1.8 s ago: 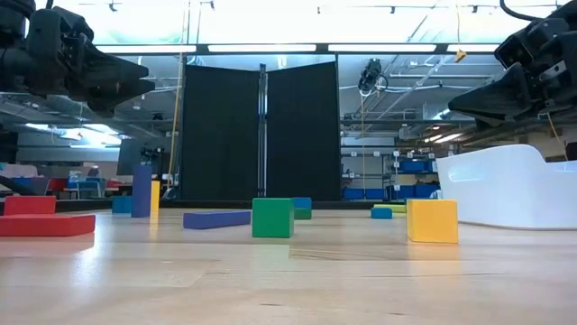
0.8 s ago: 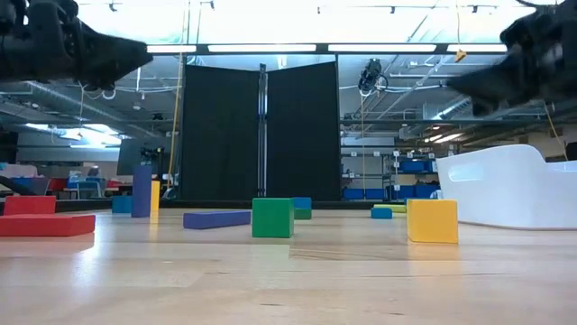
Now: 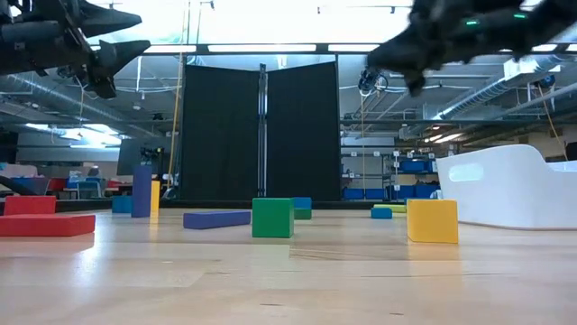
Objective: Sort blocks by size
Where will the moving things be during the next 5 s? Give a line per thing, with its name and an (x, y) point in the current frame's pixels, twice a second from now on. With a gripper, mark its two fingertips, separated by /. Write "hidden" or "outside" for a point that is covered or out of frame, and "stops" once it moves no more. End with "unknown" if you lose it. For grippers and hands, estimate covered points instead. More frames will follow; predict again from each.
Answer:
flat blue block: (381, 213) (381, 213) (381, 213) (381, 213) (381, 213) (382, 213) (383, 213) (383, 213) (319, 116) (496, 91) hidden
robot's left gripper: (149, 44)/(141, 20) (150, 59)/(148, 37) (152, 77)/(152, 59) (151, 64)/(151, 63) (150, 61)/(150, 61) (150, 61)/(150, 60) (150, 61)/(150, 60) (150, 61)/(150, 61) (151, 64)/(151, 63) (154, 96)/(154, 88) (154, 106)/(150, 89)
robot's right gripper: (365, 59)/(364, 64) (351, 151)/(354, 152) (350, 190)/(373, 192) (357, 191)/(384, 193) (361, 193)/(391, 195) (364, 210)/(394, 209) (364, 218)/(387, 218) (366, 216)/(379, 215) (309, 110)/(314, 116) (486, 95)/(485, 98) (519, 149)/(524, 145)

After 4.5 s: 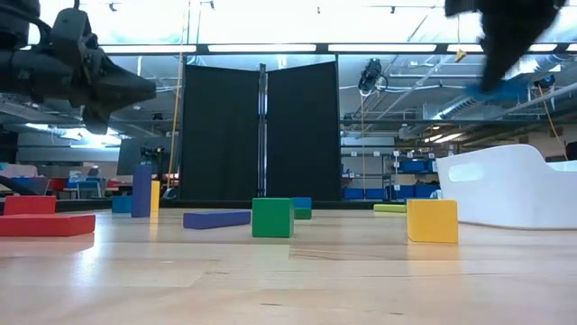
red cube: (30, 212) (30, 212) (30, 212) (31, 212) (40, 201) hidden hidden hidden hidden hidden hidden
robot's left gripper: (154, 96)/(154, 88) (154, 106)/(150, 89) (51, 161)/(16, 156) (50, 205)/outside (48, 214)/(32, 220) (28, 78)/outside outside outside outside outside outside
robot's right gripper: (486, 95)/(485, 98) (519, 149)/(524, 145) (488, 137)/(491, 137) (479, 132)/(483, 135) (476, 130)/(481, 135) (464, 93)/(458, 112) (431, 89)/(409, 109) (496, 75)/(444, 116) outside outside outside

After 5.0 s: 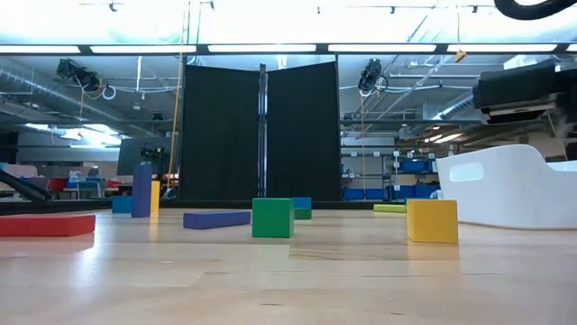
robot's left gripper: outside outside (201, 58)/(182, 48) (224, 122)/(218, 122) (222, 120)/(225, 117) (235, 123)/(240, 117) (279, 139)/(277, 135) (278, 163)/(266, 157) (280, 215)/(273, 223) (301, 204)/(299, 206) outside
robot's right gripper: outside outside (498, 54)/(483, 60) (524, 137)/(523, 137) (550, 173)/(552, 170) (498, 133)/(491, 137) (463, 68)/(450, 86) (460, 72)/(447, 90) (454, 77)/(440, 95) (451, 83)/(436, 96) (447, 87)/(434, 97)

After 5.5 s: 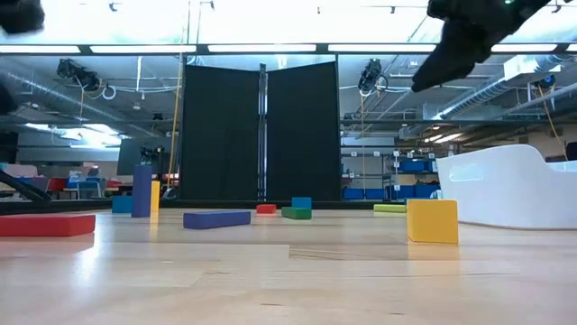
white plastic bin: hidden hidden hidden (16, 117) (12, 127) (5, 133) stops
flat green block: (297, 213) (297, 213) (297, 213) (297, 213) (297, 213) (297, 213) (297, 213) (299, 211) (306, 206) (331, 180) (443, 112)
robot's left gripper: outside outside outside outside outside outside outside outside outside (152, 54)/(153, 30) (172, 140)/(164, 133)
robot's right gripper: (414, 81)/(414, 89) (381, 54)/(382, 57) (354, 63)/(354, 61) (341, 65)/(343, 69) (302, 107)/(311, 112) (291, 92)/(301, 99) (307, 131)/(326, 136) (291, 201)/(317, 201) (279, 216)/(299, 212) (310, 173)/(316, 172) (453, 100)/(451, 102)

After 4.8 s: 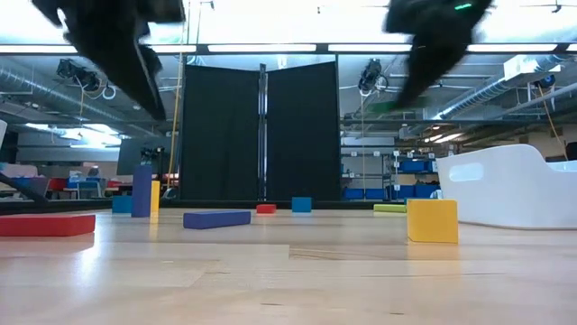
flat green block: (398, 105) (499, 122) hidden hidden hidden hidden hidden hidden hidden hidden hidden
long purple block: (142, 190) (142, 190) (142, 190) (142, 190) (141, 190) (180, 174) (327, 114) (438, 138) (466, 172) hidden hidden
robot's left gripper: (164, 122)/(153, 110) (185, 143)/(194, 139) (163, 143)/(182, 145) (134, 160)/(156, 166) (130, 185)/(151, 191) (158, 189)/(162, 190) (326, 104)/(330, 99) (469, 112)/(475, 107) (437, 123)/(458, 104) (275, 55)/(277, 41) (223, 26)/(224, 11)
robot's right gripper: (397, 108)/(396, 110) (516, 154)/(514, 156) (506, 150)/(497, 154) (493, 140)/(484, 147) (488, 134)/(480, 143) (481, 128)/(475, 139) outside outside outside (423, 63)/(398, 84) (432, 214)/(414, 208)

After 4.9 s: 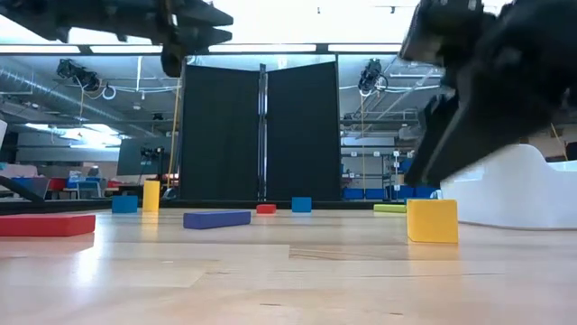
yellow cube: (432, 221) (432, 221) (259, 140) hidden hidden hidden hidden hidden hidden hidden hidden
robot's left gripper: (232, 35)/(233, 21) (202, 3)/outside outside outside outside outside outside outside (198, 54)/(200, 39) (239, 101)/(246, 90) (257, 141)/(264, 135)
robot's right gripper: (428, 180)/(408, 182) (419, 236)/(413, 230) (237, 139)/(250, 149) outside outside outside outside outside outside/(398, 3) outside outside/(432, 1)

